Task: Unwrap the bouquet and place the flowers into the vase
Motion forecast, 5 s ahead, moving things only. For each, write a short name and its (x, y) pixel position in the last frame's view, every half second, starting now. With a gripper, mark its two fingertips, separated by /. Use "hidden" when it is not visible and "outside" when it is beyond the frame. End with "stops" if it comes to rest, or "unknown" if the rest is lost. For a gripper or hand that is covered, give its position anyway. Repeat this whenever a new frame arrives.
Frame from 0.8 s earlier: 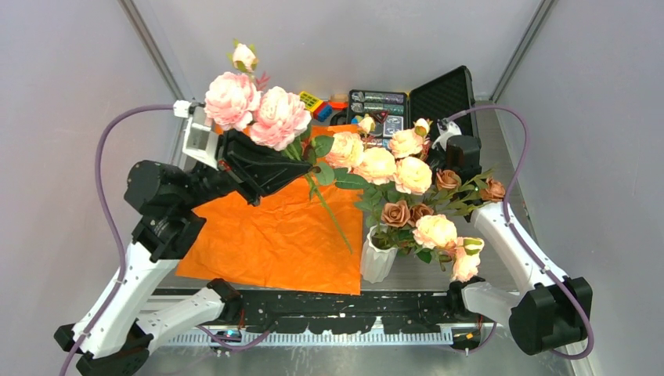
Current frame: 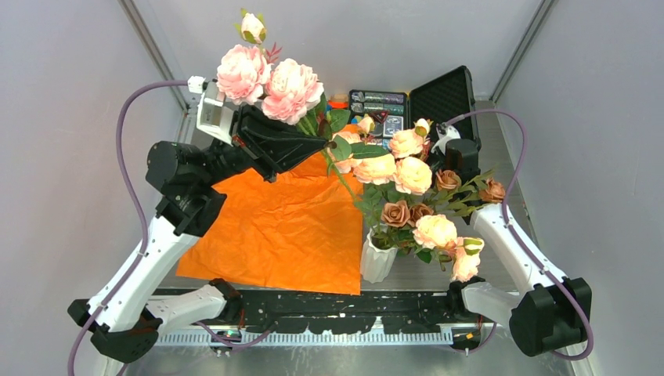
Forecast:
pink rose stem: (289, 109) (301, 115) (312, 121) (326, 138) (345, 167) (357, 184) (359, 188) (358, 191) stops
robot's left gripper: (328, 136)/(328, 138) (333, 141)/(333, 142) (343, 147)/(343, 149) (349, 166)/(349, 168) (368, 200)/(368, 201) (371, 208)/(371, 209) (372, 210)/(372, 212) (368, 208)/(369, 226) (352, 197)/(358, 232) (315, 172)/(332, 195) (239, 167)/(267, 160)
robot's right gripper: (388, 166)/(410, 172) (389, 167)/(410, 173) (389, 167)/(410, 173) (389, 167)/(410, 173) (389, 167)/(410, 173) (389, 167)/(410, 174) (388, 168)/(410, 174) (388, 168)/(410, 174) (389, 168)/(411, 174) (397, 166)/(421, 173) (434, 160)/(461, 172)

